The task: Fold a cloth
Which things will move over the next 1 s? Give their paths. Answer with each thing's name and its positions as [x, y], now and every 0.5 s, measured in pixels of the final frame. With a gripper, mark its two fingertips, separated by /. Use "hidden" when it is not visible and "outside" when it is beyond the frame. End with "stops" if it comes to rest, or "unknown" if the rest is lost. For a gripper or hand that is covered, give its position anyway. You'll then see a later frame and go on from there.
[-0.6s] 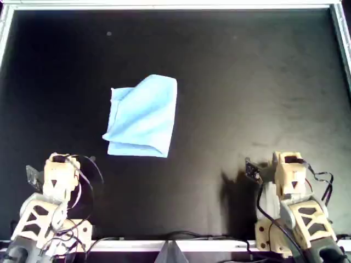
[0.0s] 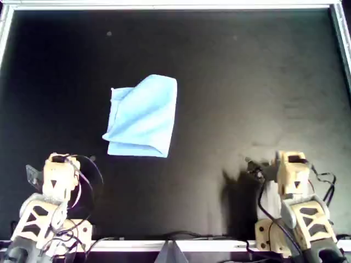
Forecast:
left gripper: [66, 179]/[66, 179] [55, 172]/[55, 172] [57, 185]/[57, 185]
right gripper: [280, 173]/[280, 173] [290, 158]/[290, 158] [287, 179]/[287, 179]

